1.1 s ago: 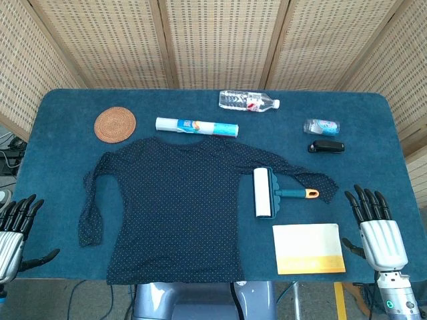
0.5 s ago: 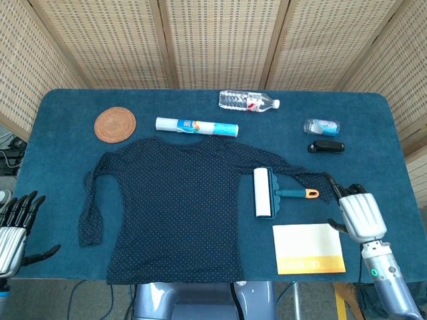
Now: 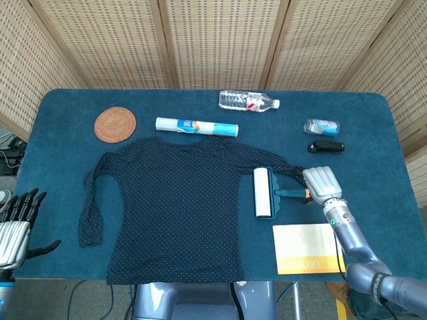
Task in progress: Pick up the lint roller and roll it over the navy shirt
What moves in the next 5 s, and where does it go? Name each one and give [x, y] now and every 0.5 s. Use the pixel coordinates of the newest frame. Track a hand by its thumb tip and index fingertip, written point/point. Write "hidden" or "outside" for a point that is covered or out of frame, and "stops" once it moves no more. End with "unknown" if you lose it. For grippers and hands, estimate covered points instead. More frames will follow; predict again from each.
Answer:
lint roller with teal handle: [278, 193] [278, 193] [278, 193] [276, 191] [267, 186] [252, 173] [238, 182] [205, 205] [187, 226] [204, 213] [228, 192]
right robot hand: [305, 202]/[295, 168] [291, 203]/[282, 174] [292, 201]/[286, 180] [291, 199]/[286, 181] [283, 190]/[277, 176] [256, 173]/[252, 162] [238, 183]/[234, 171] [203, 203]/[199, 192] [187, 223]/[183, 213] [201, 212]/[198, 200] [225, 192]/[222, 180]

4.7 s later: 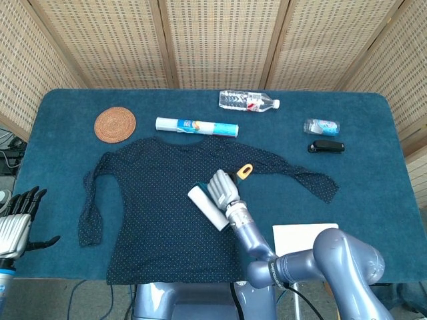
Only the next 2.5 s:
lint roller with teal handle: [218, 199] [236, 187] [216, 204] [194, 226] [199, 223] [230, 199]
right robot hand: [213, 199]/[211, 187] [232, 187]/[229, 175] [213, 205]/[210, 193] [191, 226]/[189, 214] [196, 223]/[193, 211] [228, 200]/[225, 187]

